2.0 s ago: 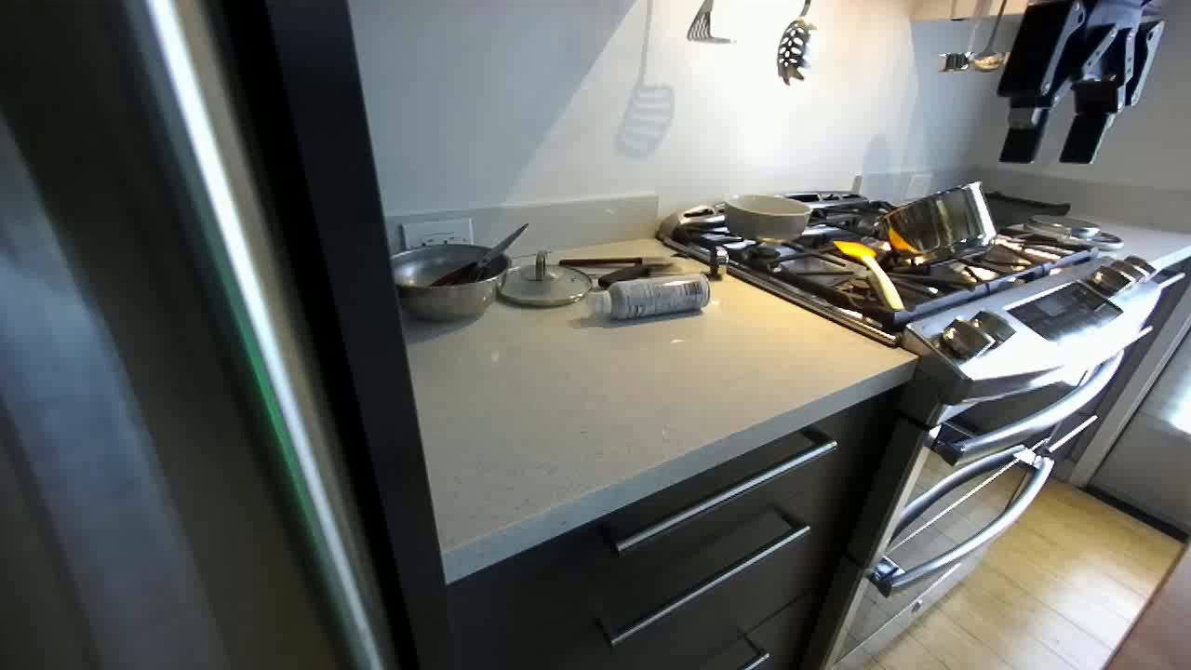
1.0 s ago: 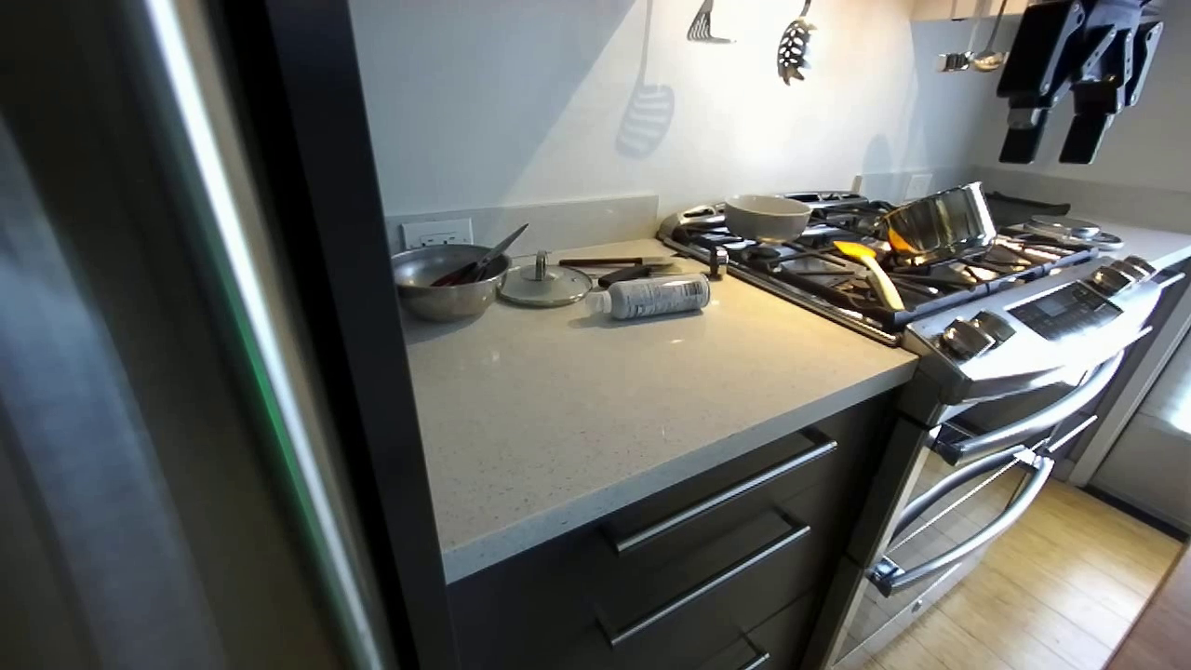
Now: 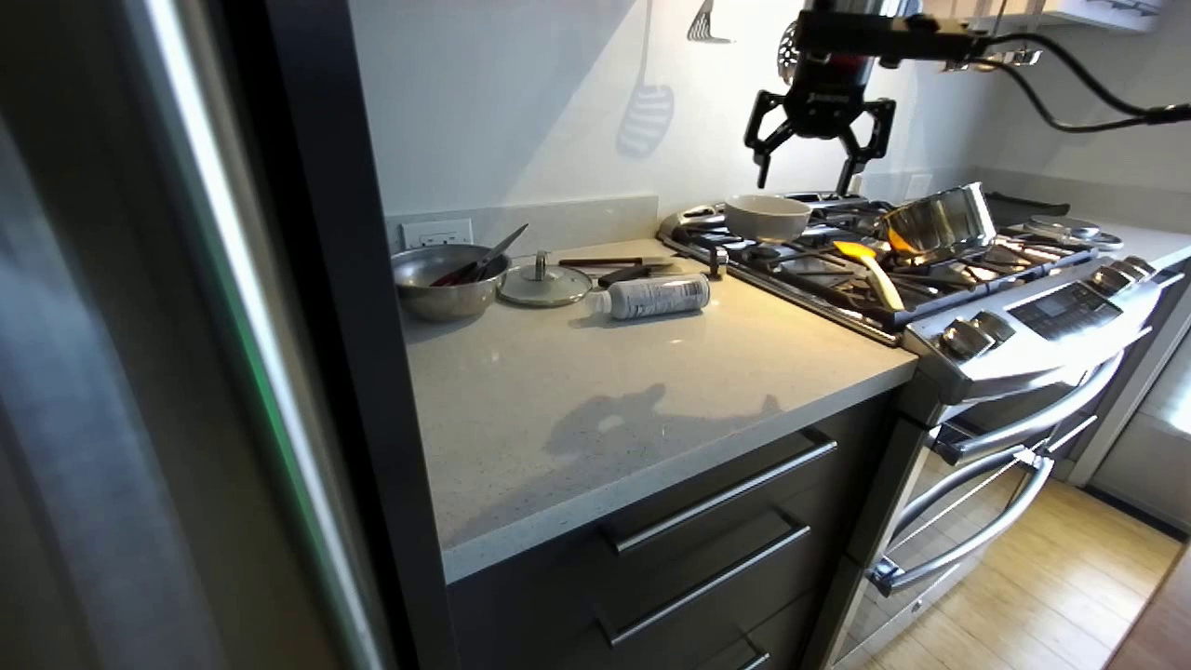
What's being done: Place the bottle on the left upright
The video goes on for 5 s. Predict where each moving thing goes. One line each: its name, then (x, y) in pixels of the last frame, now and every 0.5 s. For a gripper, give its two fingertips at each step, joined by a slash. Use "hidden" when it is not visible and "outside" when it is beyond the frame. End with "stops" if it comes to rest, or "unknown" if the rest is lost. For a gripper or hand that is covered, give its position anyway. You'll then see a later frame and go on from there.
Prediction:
white spray bottle: (653, 298) (653, 298) (653, 298) (653, 298) (653, 298) (653, 298) (653, 298) (653, 298) (650, 296) (642, 289) (633, 279)
gripper: (836, 194)/(763, 188) (800, 204)/(731, 195) (787, 218)/(722, 202) (741, 250)/(691, 228) (724, 257)/(680, 233) (696, 268)/(656, 242) (663, 293)/(628, 267) (649, 306)/(616, 279) (636, 314)/(615, 296) (635, 313)/(614, 296) (624, 292)/(599, 275)

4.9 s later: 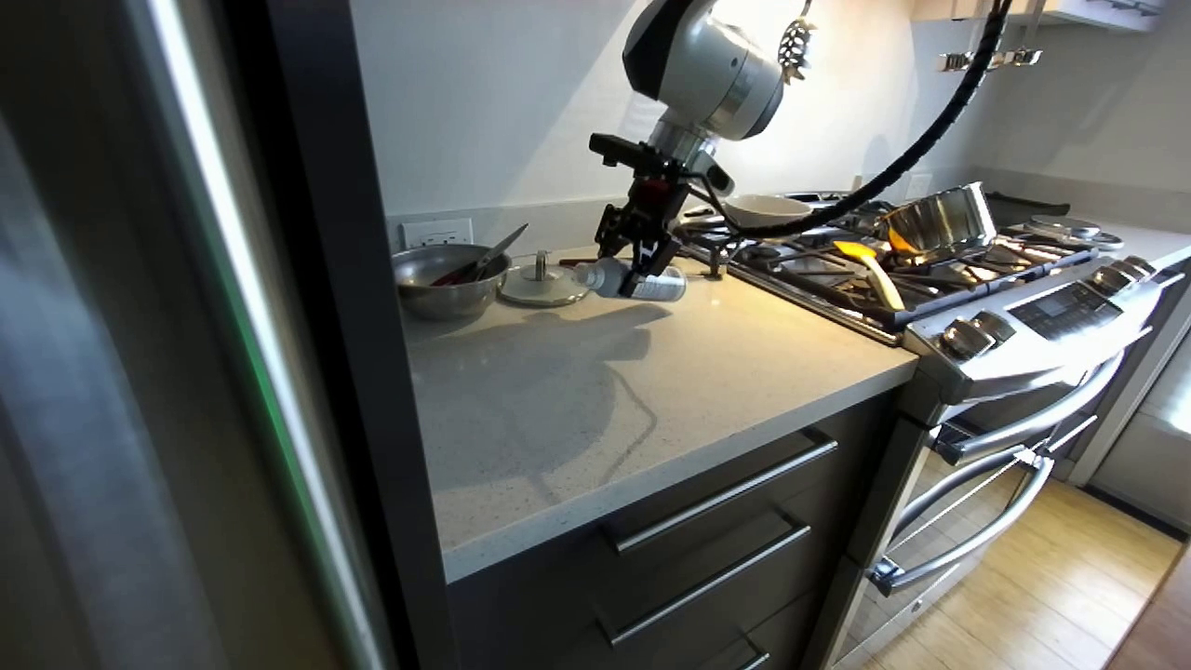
white spray bottle: (633, 281) (634, 265) (641, 257) (654, 262) (661, 269) (663, 285) (666, 299) (676, 298) stops
gripper: (624, 296)/(600, 279) (630, 273)/(598, 257) (649, 249)/(613, 233) (662, 254)/(627, 238) (673, 255)/(640, 241) (672, 272)/(641, 258) (674, 284)/(643, 270) (694, 290)/(649, 271) (711, 292)/(663, 274) (756, 304)/(703, 294) (801, 286)/(745, 278)

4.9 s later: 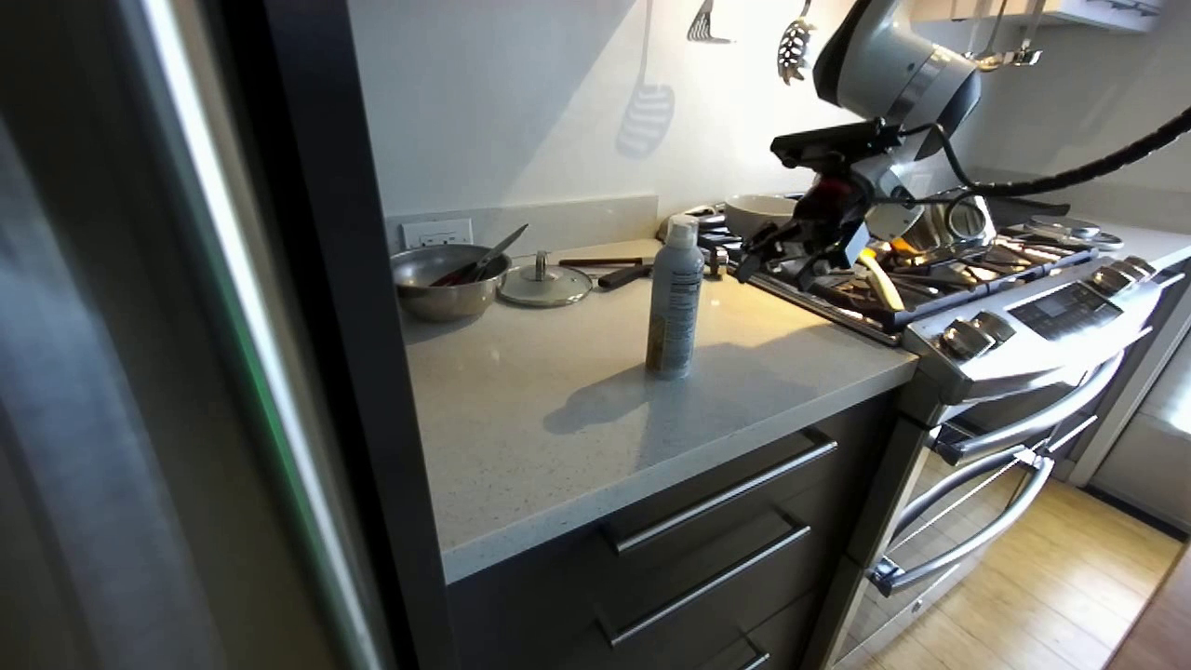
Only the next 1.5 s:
gripper: (796, 290)/(740, 283) (842, 268)/(782, 256) (862, 256)/(803, 231) (870, 235)/(812, 202)

